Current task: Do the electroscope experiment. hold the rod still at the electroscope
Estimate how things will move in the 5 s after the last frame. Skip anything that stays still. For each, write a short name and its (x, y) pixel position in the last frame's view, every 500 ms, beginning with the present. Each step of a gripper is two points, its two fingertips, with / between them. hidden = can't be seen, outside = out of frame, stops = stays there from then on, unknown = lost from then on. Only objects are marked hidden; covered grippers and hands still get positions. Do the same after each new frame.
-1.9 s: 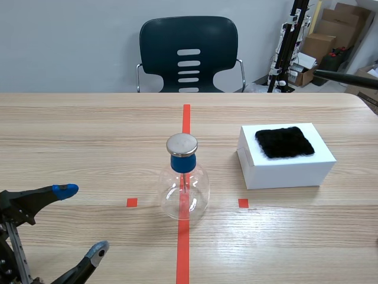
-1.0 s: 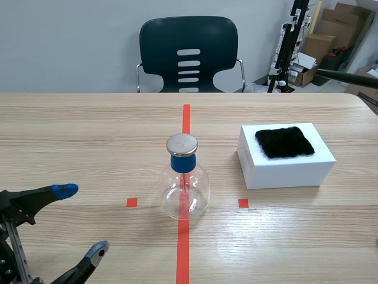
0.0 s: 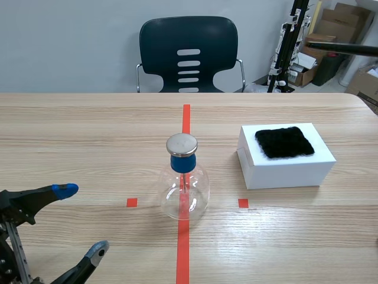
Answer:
black rubber rod: (351, 49) (304, 69) (273, 88) (266, 101) (265, 104) stops
robot's right gripper: outside outside (338, 72)/(339, 64) (331, 77)/(333, 70) (330, 80)/(330, 73) stops

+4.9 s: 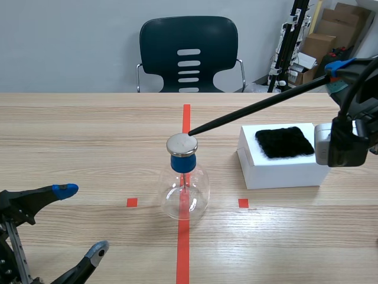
black rubber rod: (265, 104) (265, 104) (265, 104) (262, 102) (285, 135) (291, 195) (288, 212) (287, 213) stops
robot's right gripper: (330, 80)/(331, 73) (330, 80)/(331, 73) (330, 80)/(331, 73) (334, 76)/(337, 67) (375, 131)/outside outside outside outside stops

